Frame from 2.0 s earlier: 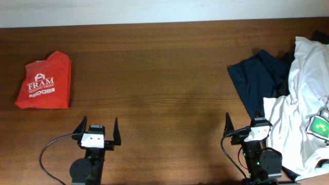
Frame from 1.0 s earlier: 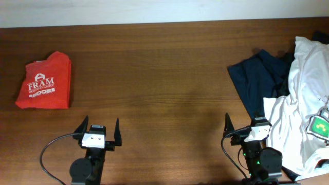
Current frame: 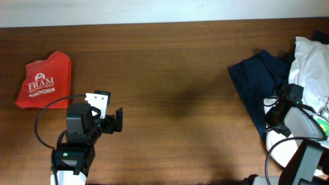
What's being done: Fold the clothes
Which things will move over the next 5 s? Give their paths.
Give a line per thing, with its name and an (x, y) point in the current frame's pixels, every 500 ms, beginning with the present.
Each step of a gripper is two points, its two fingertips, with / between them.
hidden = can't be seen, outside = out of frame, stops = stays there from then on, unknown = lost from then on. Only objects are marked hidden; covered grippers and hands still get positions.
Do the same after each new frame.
white T-shirt with robot print: (305, 113) (253, 107) (209, 99) (175, 90) (147, 84) (144, 88) (141, 92) (141, 74) (146, 60) (156, 66) (161, 81)
robot's left gripper: (94, 105)/(120, 109) (94, 104)/(120, 109) (110, 104)/(133, 109) (149, 118)/(154, 117) (95, 108)/(114, 94) (137, 130)/(137, 130) (90, 128)/(90, 128) (48, 52)/(48, 52) (39, 10)/(39, 10) (79, 40)/(79, 40) (99, 135)/(99, 135)
robot's right gripper: (275, 127)/(276, 127) (187, 83)/(188, 82) (191, 88)/(214, 84) (218, 90)/(242, 92) (220, 91)/(245, 94) (221, 92)/(246, 94) (212, 112)/(223, 115) (247, 48)/(248, 48) (255, 9)/(256, 9) (255, 29)/(256, 29) (239, 121)/(239, 121)

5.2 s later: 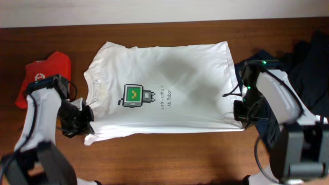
white T-shirt with robot print: (162, 90) (161, 93) (159, 96) (162, 98) (163, 100) (162, 104) (160, 109) (159, 111) (160, 110) (160, 109) (160, 114)
robot's left gripper: (94, 133)/(94, 133) (90, 112)/(90, 112) (93, 96)/(105, 88) (118, 115)/(134, 115) (117, 93)/(133, 93) (76, 129)/(86, 123) (60, 130)/(72, 120) (95, 65)/(108, 62) (107, 75)/(107, 75) (102, 75)/(102, 75) (101, 86)/(101, 86)
robot's right gripper: (243, 128)/(243, 128) (236, 94)/(236, 94) (224, 97)/(235, 99) (233, 123)/(236, 124) (234, 123)/(238, 124) (234, 123)/(239, 125) (234, 118)/(244, 121) (231, 98)/(241, 100) (230, 95)/(241, 98) (219, 74)/(230, 77) (239, 85)/(239, 85)

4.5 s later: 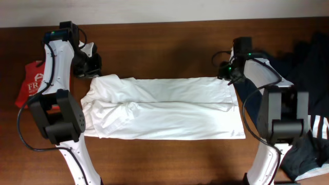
white T-shirt with robot print: (160, 109) (160, 114) (160, 119) (160, 121) (159, 122) (159, 122) (159, 122) (159, 122) (161, 123) (164, 125) (164, 125)
robot's left gripper: (102, 75)/(102, 75) (101, 86)/(101, 86) (96, 109)/(96, 109) (93, 119)/(93, 119) (84, 107)/(103, 98) (138, 113)/(141, 112) (131, 109)/(142, 108) (132, 114)/(132, 114) (140, 135)/(140, 135) (139, 117)/(152, 119) (144, 124)/(144, 124)
robot's right gripper: (219, 74)/(230, 77) (239, 85)/(239, 85) (244, 109)/(244, 109) (244, 118)/(245, 118) (242, 117)/(249, 119) stops

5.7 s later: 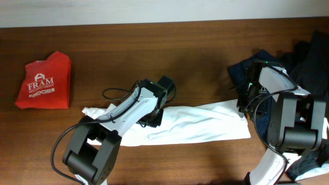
white T-shirt with robot print: (164, 125) (164, 125) (164, 126) (164, 126) (164, 126) (164, 126) (164, 126) (164, 126) (166, 125) (173, 123) (156, 126)
robot's left gripper: (140, 122)/(148, 124) (140, 126)/(143, 127) (158, 138)/(158, 138) (141, 111)/(155, 113) (126, 113)/(132, 113) (131, 117)/(131, 117) (125, 101)/(134, 102) (93, 88)/(106, 83) stops
robot's right gripper: (242, 117)/(249, 119) (242, 118)/(250, 120) (242, 118)/(250, 120) (242, 118)/(250, 120) (242, 118)/(250, 120) (242, 118)/(250, 120) (246, 108)/(257, 111) (234, 116)/(254, 119) (232, 116)/(242, 118) (247, 103)/(247, 103) (187, 112)/(188, 112)

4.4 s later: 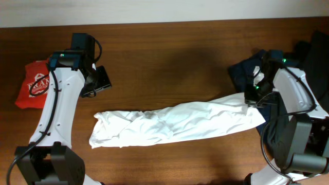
white T-shirt with robot print: (177, 122) (156, 126) (156, 126) (156, 126) (156, 125) (156, 125) (155, 126) (123, 118) (150, 119) (152, 120) (155, 121)
robot's left gripper: (93, 91)/(107, 85) (93, 91)/(107, 85) (93, 91)/(107, 86) (95, 122)/(118, 118) (97, 132)/(115, 128) (87, 122)/(108, 120) (101, 128)/(104, 128) (76, 111)/(76, 111) (153, 105)/(154, 105) (126, 77)/(141, 75) (122, 124)/(131, 122)
robot's right gripper: (249, 106)/(250, 106) (194, 111)/(194, 111) (166, 116)/(178, 113) (214, 111)/(229, 111) (215, 109)/(231, 110) (214, 109)/(232, 110) (214, 109)/(232, 110) (221, 107)/(240, 109) (221, 107)/(241, 109) (186, 111)/(200, 110) (173, 119)/(187, 114)

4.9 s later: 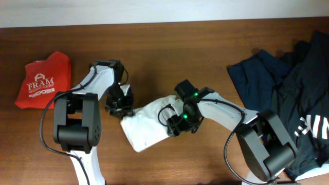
white T-shirt with robot print: (154, 122) (158, 118) (162, 114) (164, 115) (166, 116) (149, 112) (106, 99) (63, 86) (46, 81) stops
robot's left gripper: (123, 115)/(132, 114) (133, 103)/(141, 101) (133, 102)/(145, 100) (133, 101)/(146, 99) (138, 97)/(155, 95) (154, 109)/(154, 109) (46, 69)/(46, 69) (24, 68)/(48, 61) (46, 86)/(54, 75) (104, 106)/(128, 105) (81, 124)/(112, 128)
robot's right gripper: (168, 135)/(181, 130) (167, 127)/(173, 126) (181, 133)/(190, 133) (161, 132)/(167, 131) (182, 113)/(194, 110) (194, 111)/(207, 109) (206, 106)/(219, 106) (206, 107)/(220, 107) (206, 107)/(220, 108) (216, 116)/(239, 121) (229, 121)/(254, 122)

